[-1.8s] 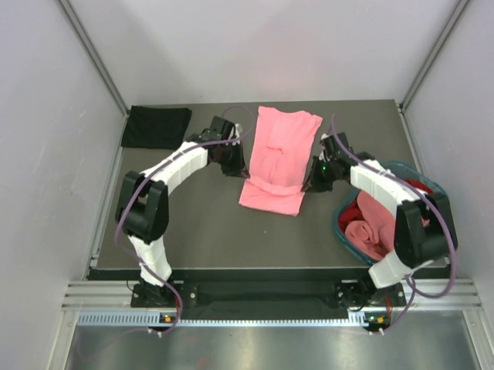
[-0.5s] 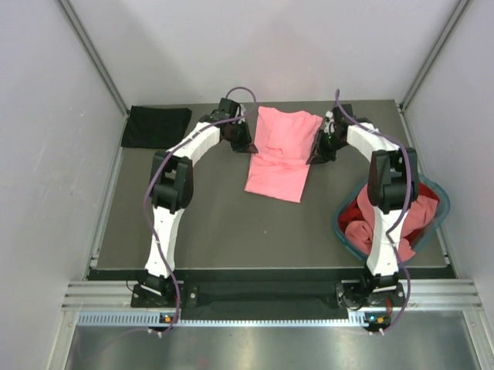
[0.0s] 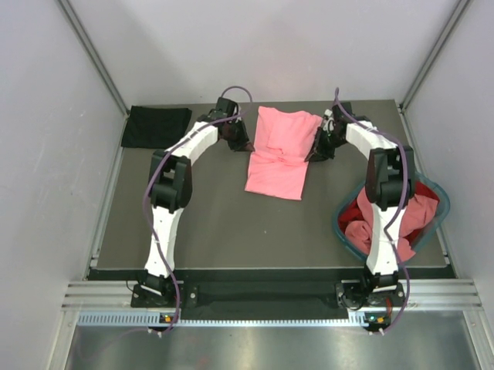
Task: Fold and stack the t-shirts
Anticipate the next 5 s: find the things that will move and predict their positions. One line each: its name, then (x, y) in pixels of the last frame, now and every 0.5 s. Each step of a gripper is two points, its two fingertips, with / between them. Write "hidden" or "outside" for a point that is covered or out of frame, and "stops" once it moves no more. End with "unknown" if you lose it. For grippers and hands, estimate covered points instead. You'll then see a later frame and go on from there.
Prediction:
robot's left gripper: (253, 150)/(253, 150) (240, 153)/(248, 150) (226, 180)/(231, 178) (226, 188)/(230, 187) (228, 183)/(232, 182) (238, 185)/(247, 182) (246, 182)/(255, 177) (244, 187)/(253, 181) (249, 186)/(257, 181) (253, 185)/(255, 184) (250, 193)/(250, 193)
robot's right gripper: (306, 161)/(307, 162) (310, 146)/(321, 150) (272, 164)/(286, 165) (274, 166)/(287, 167) (281, 154)/(293, 155) (293, 146)/(309, 147) (294, 176)/(310, 180) (295, 188)/(308, 196) (297, 187)/(307, 194) (297, 189)/(304, 194) (299, 196)/(299, 196)

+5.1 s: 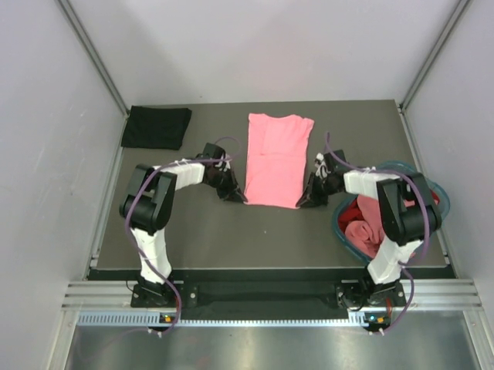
pink t-shirt: (277, 160) (277, 187) (279, 171) (280, 167) (280, 164) (280, 163) stops
robot's left gripper: (247, 201)/(247, 201) (240, 226)/(240, 226) (248, 183)/(248, 183) (256, 152)/(256, 152) (257, 146)/(257, 146) (258, 143)/(258, 143) (258, 141)/(258, 141) (245, 132)/(250, 128) (276, 138)/(276, 138) (271, 145)/(271, 145) (265, 136)/(265, 136)
robot's right gripper: (298, 206)/(298, 206) (300, 236)/(300, 236) (302, 192)/(302, 192) (307, 157)/(307, 157) (305, 154)/(305, 154) (305, 148)/(305, 149) (304, 147)/(305, 147) (308, 133)/(315, 138) (287, 145)/(287, 145) (286, 151)/(286, 151) (294, 139)/(294, 140)

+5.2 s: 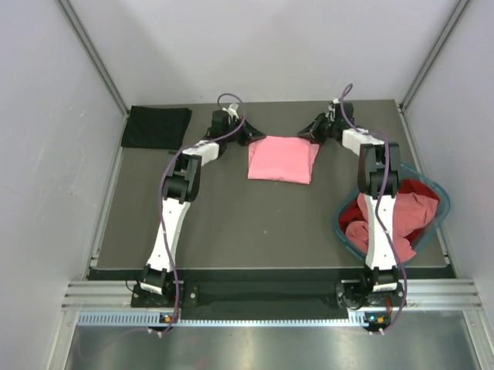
pink t-shirt: (282, 160) (282, 160) (281, 160) (281, 160) (281, 160) (281, 160) (281, 160) (281, 160) (281, 160) (276, 160) (231, 150)
robot's left gripper: (265, 135)/(265, 135) (266, 133)/(266, 133) (273, 169)/(273, 169) (273, 166)/(273, 166) (269, 175)/(269, 175) (266, 171)/(266, 171) (244, 132)/(256, 126) (245, 145)/(258, 142) (259, 145)/(269, 143) (267, 147)/(267, 147) (228, 137)/(228, 137)
robot's right gripper: (299, 135)/(299, 136) (307, 131)/(309, 133) (285, 170)/(285, 170) (288, 173)/(288, 173) (277, 182)/(277, 182) (299, 174)/(299, 174) (299, 145)/(300, 146) (298, 162)/(299, 163) (298, 160)/(298, 161) (299, 164)/(299, 164) (296, 176)/(297, 177)

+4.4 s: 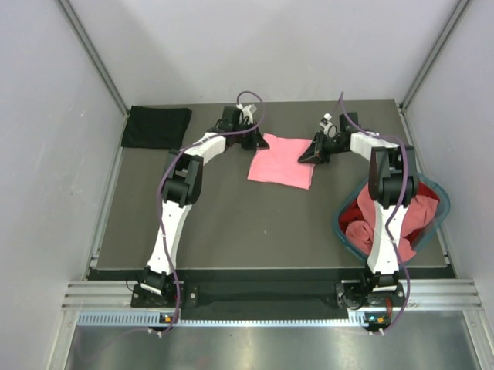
pink t-shirt: (283, 161) (237, 151) (198, 141) (172, 131) (171, 127) (174, 120) (170, 117) (168, 114) (167, 115) (164, 121) (162, 124)
robot's left gripper: (268, 147)/(268, 147) (241, 142)/(241, 142) (186, 119)/(186, 119) (165, 107)/(165, 107) (164, 105)/(164, 105) (162, 92)/(162, 92) (159, 95)/(159, 95) (162, 89)/(162, 89) (158, 91)/(158, 91) (152, 98)/(152, 98) (149, 105)/(149, 105)
robot's right gripper: (298, 161)/(299, 162) (298, 169)/(299, 170) (288, 184)/(289, 185) (287, 185)/(288, 185) (287, 187)/(288, 188) (287, 189)/(288, 190) stops

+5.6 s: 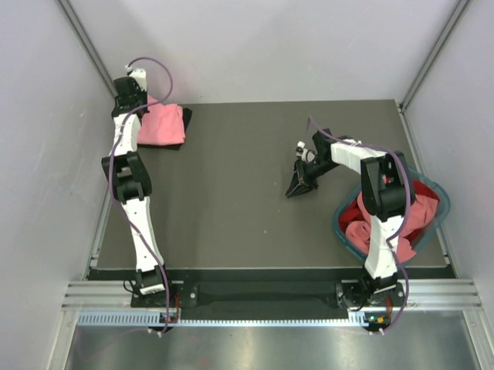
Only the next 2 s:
robot's left gripper: (141, 105)/(141, 105) (136, 109)/(140, 109) (121, 101)/(144, 100) (210, 133)/(234, 136) (227, 207)/(246, 211)
robot's right gripper: (286, 196)/(287, 197) (286, 196)/(287, 197) (286, 194)/(288, 195) (289, 184)/(291, 185) (281, 201)/(298, 208)

